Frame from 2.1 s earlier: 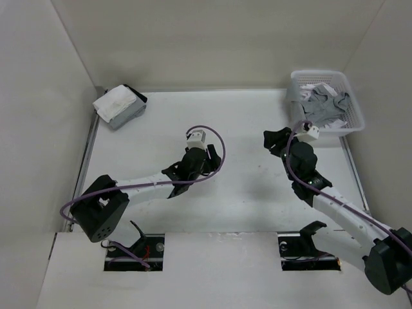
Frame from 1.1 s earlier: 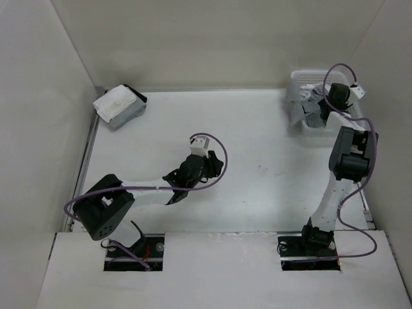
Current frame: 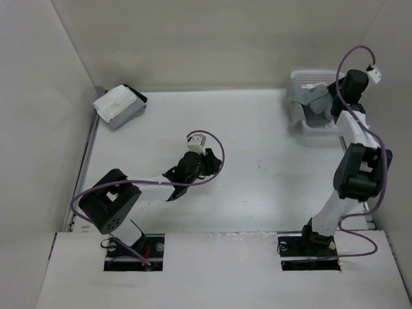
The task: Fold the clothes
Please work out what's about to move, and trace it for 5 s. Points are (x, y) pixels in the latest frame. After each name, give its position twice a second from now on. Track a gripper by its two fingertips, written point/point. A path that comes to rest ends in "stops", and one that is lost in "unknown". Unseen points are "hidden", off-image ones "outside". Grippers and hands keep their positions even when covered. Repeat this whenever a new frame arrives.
grey tank top: (312, 105) (280, 114) (248, 124) (221, 131) (221, 124) stops
robot's left gripper: (213, 160)/(221, 161) (201, 152)/(209, 151) (176, 146)/(183, 144) (168, 158)/(174, 154) (208, 138)/(213, 137) (225, 121)/(232, 122) (220, 120)/(227, 120) (222, 118)/(228, 119) (223, 119)/(227, 119) (220, 117)/(223, 117) (207, 116)/(209, 116)
robot's right gripper: (336, 82)/(336, 82) (316, 42)/(316, 42) (258, 67)/(258, 67) (212, 98)/(221, 99) (247, 153)/(247, 153) (251, 156)/(252, 156) (247, 156)/(248, 157) (242, 158)/(243, 159) (241, 160)/(242, 160) (240, 160)/(242, 161) (244, 161)/(249, 163)

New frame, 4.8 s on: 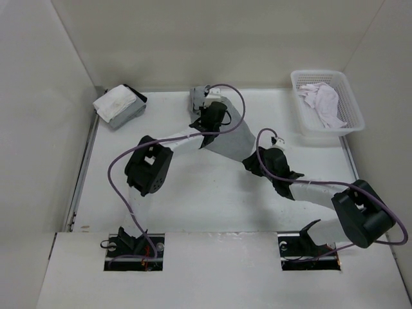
grey tank top: (221, 124) (219, 124) (215, 127) (209, 130) (208, 131) (207, 132) (227, 138) (224, 145) (213, 110) (221, 52) (215, 113)
robot's left gripper: (209, 116)/(211, 116) (187, 122)/(189, 122) (176, 133)/(178, 133) (165, 138)/(167, 137) (158, 138)/(160, 137) (159, 136)/(161, 135) (111, 89)/(112, 88) (115, 73)/(117, 72) (137, 54)/(139, 53) (106, 28)/(107, 27) (139, 142)/(141, 141)
robot's right gripper: (243, 161)/(248, 163) (244, 160)/(249, 163) (245, 159)/(248, 161) (249, 157)/(253, 160) (251, 159)/(253, 160) (255, 151)/(255, 151) (337, 92)/(337, 92) (319, 57)/(319, 57) (271, 36)/(271, 36) (307, 22)/(307, 22) (271, 156)/(271, 156)

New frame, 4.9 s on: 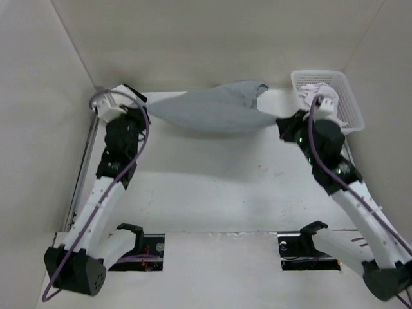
grey tank top: (216, 109) (213, 128) (211, 146) (212, 145) (215, 134) stops
robot's left gripper: (142, 107)/(143, 106) (130, 163)/(132, 162) (145, 152)/(147, 150) (160, 85)/(165, 80) (155, 143)/(160, 138) (157, 155)/(161, 149) (159, 154)/(160, 152) (158, 155)/(159, 154) (153, 159)/(158, 152) (158, 157)/(160, 154) (157, 147)/(158, 145)
robot's right gripper: (278, 118)/(278, 118) (260, 203)/(260, 203) (260, 170)/(260, 170) (268, 96)/(271, 98) (254, 143)/(254, 143) (257, 163)/(263, 166) (258, 168)/(264, 172) (255, 170)/(255, 171) (256, 166)/(260, 170) (255, 171)/(258, 173) (257, 163)/(257, 163)

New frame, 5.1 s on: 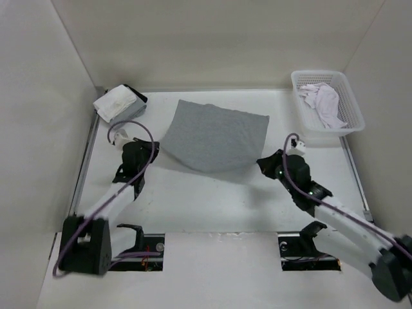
grey tank top: (216, 136) (206, 178) (209, 166) (210, 161) (209, 163) (209, 165) (209, 166) (210, 166) (216, 165) (214, 165) (208, 166)
robot's left gripper: (156, 143)/(157, 142) (117, 122)/(118, 121) (148, 135)/(149, 133) (150, 114)/(151, 112) (149, 146)/(150, 145) (146, 167)/(147, 166) (143, 170)/(146, 166) (172, 161)/(176, 158) (183, 160)/(187, 158) (171, 151)/(174, 149) (167, 156)/(170, 153)
robot's right gripper: (258, 160)/(258, 160) (297, 139)/(297, 139) (266, 132)/(266, 132) (262, 113)/(262, 113) (262, 151)/(262, 151) (266, 174)/(266, 174) (259, 174)/(267, 179) (260, 171)/(260, 171) (266, 146)/(266, 146) (204, 150)/(204, 150) (196, 162)/(199, 161)

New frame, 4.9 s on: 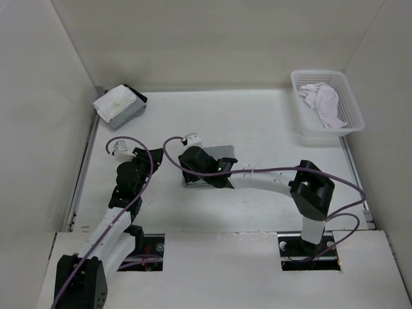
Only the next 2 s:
robot's left gripper: (159, 152)/(162, 149) (192, 162)/(196, 160) (187, 157)/(191, 155) (178, 149)/(183, 146) (150, 161)/(161, 154)
robot's right gripper: (184, 172)/(192, 169) (218, 167)/(218, 167) (220, 182)/(220, 182) (223, 166)/(227, 166) (269, 145)/(280, 152)

